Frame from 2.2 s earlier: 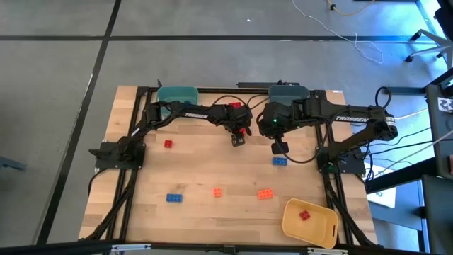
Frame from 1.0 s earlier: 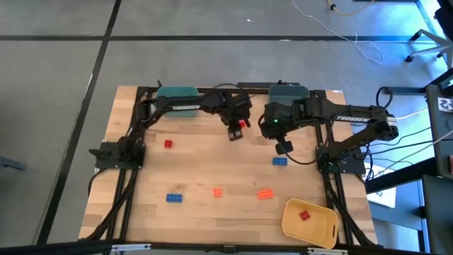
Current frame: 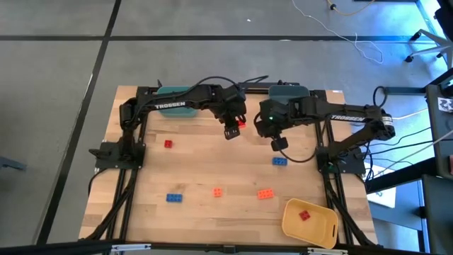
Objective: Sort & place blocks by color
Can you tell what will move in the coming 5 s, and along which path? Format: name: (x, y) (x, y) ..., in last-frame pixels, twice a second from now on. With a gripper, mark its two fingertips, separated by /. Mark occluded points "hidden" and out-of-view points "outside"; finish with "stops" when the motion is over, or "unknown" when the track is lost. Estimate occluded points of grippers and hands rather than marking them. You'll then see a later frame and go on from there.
long orange block: (240, 123) (237, 125) (230, 125) (225, 125) (226, 128) (227, 128) (228, 129) (229, 130) (230, 131) stops
robot's left gripper: (237, 124)/(238, 129) (234, 126)/(235, 131) (225, 116)/(226, 120) (224, 126)/(223, 131) (226, 128)/(225, 132) (227, 129)/(226, 134) (228, 129)/(227, 134) (228, 129)/(228, 133) (230, 131)/(229, 135) stops
robot's right gripper: (261, 130)/(260, 128) (258, 134)/(256, 127) (257, 131)/(255, 125) (243, 132)/(240, 126) (237, 134)/(234, 127) (236, 131)/(234, 125) (237, 133)/(235, 126) (236, 135)/(234, 129) stops

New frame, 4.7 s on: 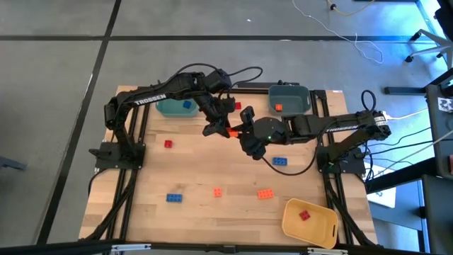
long orange block: (232, 132) (232, 132) (233, 131) (237, 135) (253, 123) (267, 110) hidden (290, 99) (289, 101) (286, 105) (285, 105)
robot's left gripper: (231, 133)/(230, 137) (232, 132)/(230, 137) (232, 125)/(231, 133) (230, 112)/(230, 121) (227, 105)/(228, 114) stops
robot's right gripper: (234, 134)/(233, 129) (234, 134)/(233, 129) (235, 133)/(234, 129) (243, 137)/(242, 133) (259, 126)/(260, 122) (273, 109)/(275, 106) (286, 94)/(289, 92) (287, 99)/(291, 98) (286, 104)/(289, 102) stops

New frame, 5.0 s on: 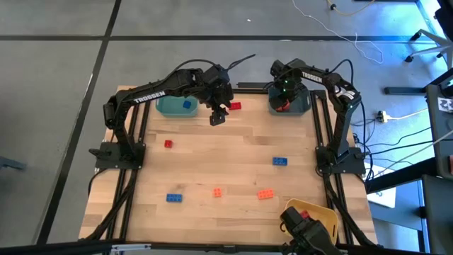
robot's left gripper: (227, 104)/(228, 114) (227, 104)/(228, 114) (227, 104)/(228, 114) (218, 110)/(220, 119) (210, 131)/(210, 141) (192, 123)/(196, 132) (170, 128)/(178, 134) (159, 137)/(169, 140) (164, 139)/(173, 141) stops
robot's right gripper: (284, 107)/(288, 104) (285, 108)/(290, 106) (286, 101)/(291, 98) (280, 82)/(284, 77) (282, 88)/(285, 81) (290, 94)/(292, 87) (289, 97)/(291, 89) (287, 102)/(288, 94) (284, 104)/(284, 96) stops

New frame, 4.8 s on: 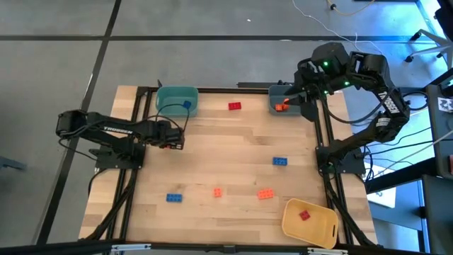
small red block: (168, 144) (168, 144) (168, 144) hidden hidden hidden (213, 125) (227, 128) (237, 133) (237, 139) (236, 142)
robot's left gripper: (164, 141)/(173, 143) (164, 142)/(173, 143) (165, 142)/(174, 143) (165, 143)/(173, 144) (167, 143)/(172, 144) (180, 139)/(185, 140) (205, 122)/(209, 125) (233, 128)/(235, 132) (243, 135)/(244, 139) (243, 137)/(243, 141) (237, 143)/(238, 147)
robot's right gripper: (284, 104)/(284, 96) (284, 104)/(284, 96) (284, 104)/(284, 96) (284, 104)/(284, 96) (284, 104)/(284, 96) (284, 104)/(284, 96) (281, 108)/(280, 100) (271, 124)/(267, 116) (265, 139)/(259, 131) (253, 142)/(248, 135) (244, 136)/(240, 129)

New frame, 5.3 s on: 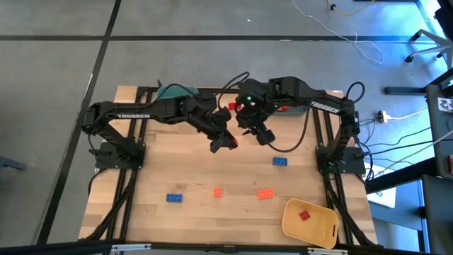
small red block: (234, 142) (234, 142) (231, 138) (228, 133) (230, 130) (232, 129) (233, 129) (233, 129) (230, 141) (184, 140) (172, 136)
robot's left gripper: (236, 142)/(237, 146) (236, 142)/(237, 146) (233, 138)/(234, 142) (230, 131)/(231, 135) (233, 128)/(233, 132) (235, 127)/(235, 131) (236, 127)/(236, 131) (237, 127)/(237, 131) (235, 126)/(235, 132) (227, 128)/(229, 133) (192, 127)/(197, 134)
robot's right gripper: (243, 135)/(239, 128) (242, 126)/(240, 121) (242, 119)/(241, 114) (241, 128)/(236, 118) (235, 133)/(228, 124) (234, 135)/(228, 125) (234, 134)/(228, 125) (233, 133)/(228, 126) (233, 133)/(229, 127) (234, 131)/(232, 127) (234, 126)/(232, 120)

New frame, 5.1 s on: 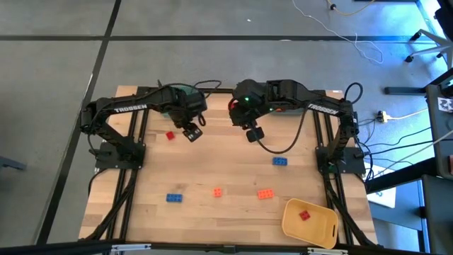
small red block: (170, 135) (170, 135) (170, 135) (170, 135) hidden hidden hidden hidden (208, 126) (215, 131) (217, 133)
robot's left gripper: (186, 126)/(191, 133) (168, 131)/(174, 137) (168, 131)/(174, 137) (167, 132)/(173, 137) (168, 135)/(174, 140) (169, 135)/(173, 139) (176, 136)/(179, 139) (197, 123)/(199, 127) (209, 128)/(209, 132) (217, 132)/(217, 136) (219, 134)/(219, 138)
robot's right gripper: (233, 125)/(231, 118) (231, 126)/(228, 117) (230, 125)/(227, 116) (229, 125)/(226, 115) (228, 124)/(225, 115) (228, 124)/(225, 115) (228, 124)/(224, 115) (229, 126)/(224, 117) (223, 129)/(217, 122) (222, 134)/(215, 126) (221, 138)/(214, 131)

